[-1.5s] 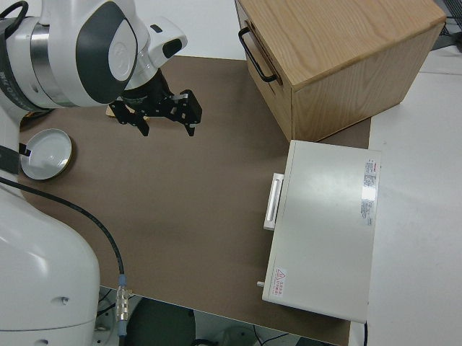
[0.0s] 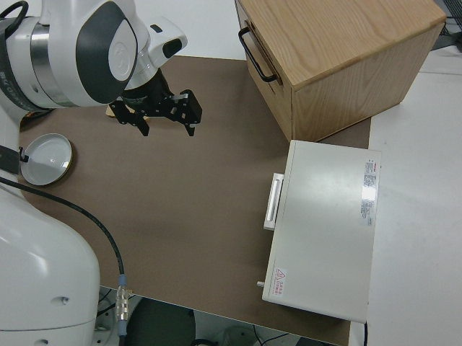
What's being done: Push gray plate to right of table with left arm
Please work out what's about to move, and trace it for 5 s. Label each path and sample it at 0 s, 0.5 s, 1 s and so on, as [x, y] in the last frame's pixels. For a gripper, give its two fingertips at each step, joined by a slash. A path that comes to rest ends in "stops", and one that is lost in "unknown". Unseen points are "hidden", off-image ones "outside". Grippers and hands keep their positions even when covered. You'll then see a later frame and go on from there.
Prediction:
gray plate: [46, 159] [63, 165] [80, 171] [105, 178] [135, 185] [153, 190] [157, 191] stops
left gripper: [27, 159]/[27, 161] [43, 165]/[42, 167] [59, 171]/[58, 173] [83, 179]/[82, 181] [112, 187]/[111, 188] [129, 190]/[128, 192] [134, 189]/[133, 191] [126, 184]/[124, 186] [109, 176]/[107, 179] outside outside

